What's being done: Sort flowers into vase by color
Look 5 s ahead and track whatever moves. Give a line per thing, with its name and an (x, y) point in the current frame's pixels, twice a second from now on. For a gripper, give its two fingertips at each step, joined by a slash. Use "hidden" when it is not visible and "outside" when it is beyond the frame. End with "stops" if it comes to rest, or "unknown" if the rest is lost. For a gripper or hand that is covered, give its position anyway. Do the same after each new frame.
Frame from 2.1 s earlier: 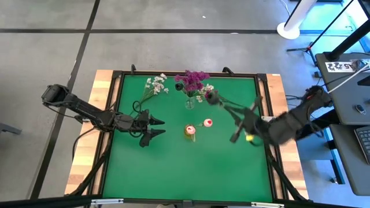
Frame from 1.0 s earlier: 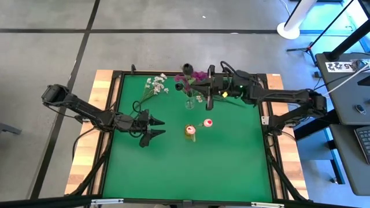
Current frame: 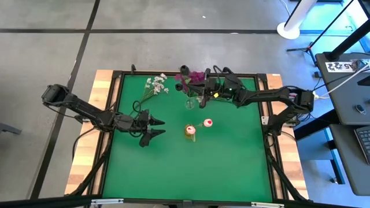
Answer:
black rose: (186, 77) (182, 81) (188, 88) (191, 94) stops
robot's right gripper: (187, 84)/(187, 84) (185, 90)/(185, 90) (188, 92)/(189, 88) (196, 95)/(198, 88) (202, 93)/(204, 84) (224, 101)/(228, 91) (228, 105)/(232, 97) (222, 101)/(226, 95) (222, 103)/(226, 98) (225, 105)/(225, 104) (226, 105)/(226, 105)

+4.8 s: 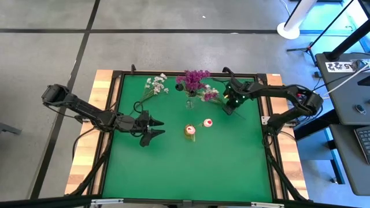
white blossom bunch: (214, 97) (217, 87) (229, 75) (247, 71) (248, 87) (244, 117) (217, 135) (206, 128) (197, 124) (187, 122) (184, 121)
pink tulip: (205, 124) (205, 124) (205, 124) (205, 124) (205, 124) (205, 124) (205, 124) (205, 124) (205, 121) (205, 119) (202, 111)
pink tulip: (191, 131) (191, 131) (191, 131) (191, 131) (191, 131) (191, 131) (191, 131) (191, 131) (192, 133) (192, 135) (194, 140)
robot's right gripper: (226, 108)/(227, 108) (228, 100)/(228, 100) (235, 94)/(235, 94) (245, 90)/(245, 90) (235, 99)/(235, 99) (228, 120)/(228, 120) (209, 136)/(209, 135) (198, 126)/(198, 126) (193, 122)/(193, 122) (189, 127)/(189, 127) (188, 130)/(188, 129)

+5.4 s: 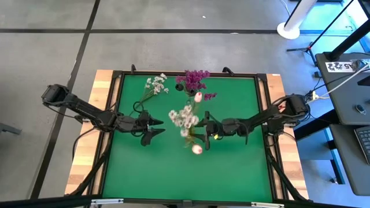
white blossom bunch: (185, 121) (195, 118) (184, 125) stops
pink tulip: (197, 103) (199, 102) (189, 108) stops
pink tulip: (195, 147) (198, 144) (183, 138) stops
robot's left gripper: (163, 123)/(165, 130) (163, 120)/(165, 127) (163, 118)/(165, 124) (146, 95)/(152, 100) (140, 94)/(147, 98) (141, 96)/(146, 101) (134, 100)/(140, 103) (137, 103)/(143, 108) (138, 100)/(143, 105) (138, 95)/(143, 101) (144, 98)/(149, 103)
robot's right gripper: (189, 135)/(189, 128) (196, 135)/(196, 126) stops

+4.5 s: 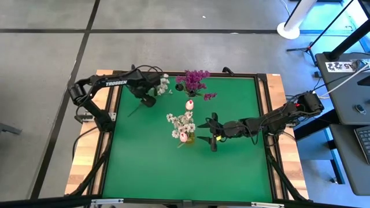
white blossom bunch: (156, 89) (156, 89) (156, 89) (156, 89) (157, 87) (161, 76) (150, 91) (140, 120) (156, 143) (176, 149) (184, 143)
robot's left gripper: (138, 95)/(143, 101) (144, 98)/(149, 103) (142, 101)/(147, 106) (144, 100)/(147, 103) (144, 101)/(144, 102) (154, 93)/(154, 94) (159, 106)/(159, 106) (148, 135)/(148, 136) (172, 150)/(172, 150) (189, 145)/(189, 145) (188, 138)/(188, 138)
robot's right gripper: (197, 137)/(198, 127) (197, 137)/(198, 127) (197, 137)/(198, 128) (197, 137)/(198, 128) (197, 137)/(198, 128) (200, 129)/(202, 121) (202, 128)/(206, 119) (202, 128)/(206, 120) stops

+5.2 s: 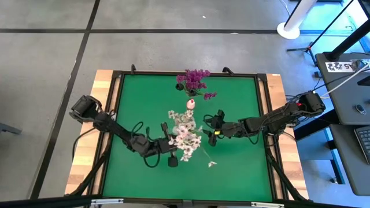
white blossom bunch: (187, 141) (190, 140) (194, 138) (193, 136) (193, 136) (190, 139) (186, 141) stops
pink tulip: (191, 107) (193, 111) (196, 114) (191, 113) stops
pink tulip: (183, 133) (182, 133) (180, 133) (173, 131) (172, 130) (172, 129) (169, 128) stops
robot's left gripper: (188, 138)/(188, 138) (189, 137)/(190, 137) (189, 139)/(189, 139) (187, 139)/(187, 140) (186, 138)/(187, 140) (185, 138)/(186, 145) (180, 138)/(182, 147) (166, 140)/(167, 149) (154, 127)/(156, 136) (159, 110)/(160, 119) (141, 106)/(140, 113)
robot's right gripper: (200, 130)/(203, 121) (200, 130)/(203, 122) (200, 130)/(203, 122) (200, 130)/(203, 122) (200, 130)/(203, 122) (200, 131)/(203, 123) (200, 133)/(202, 124) (200, 137)/(202, 129) (214, 125)/(215, 115) (233, 122)/(232, 112) (238, 113)/(239, 103)

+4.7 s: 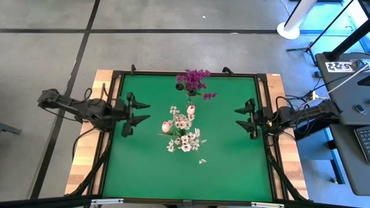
robot's left gripper: (151, 107)/(151, 117) (135, 104)/(135, 109) (133, 106)/(133, 107) (141, 114)/(141, 114) (143, 116)/(143, 116) (143, 118)/(143, 118) (144, 120)/(144, 120) stops
robot's right gripper: (236, 121)/(235, 111) (245, 108)/(246, 99) (246, 107)/(246, 101) (239, 113)/(239, 110) (236, 117)/(236, 117) (234, 117)/(234, 117) (234, 119)/(234, 119) (233, 123)/(233, 123) stops

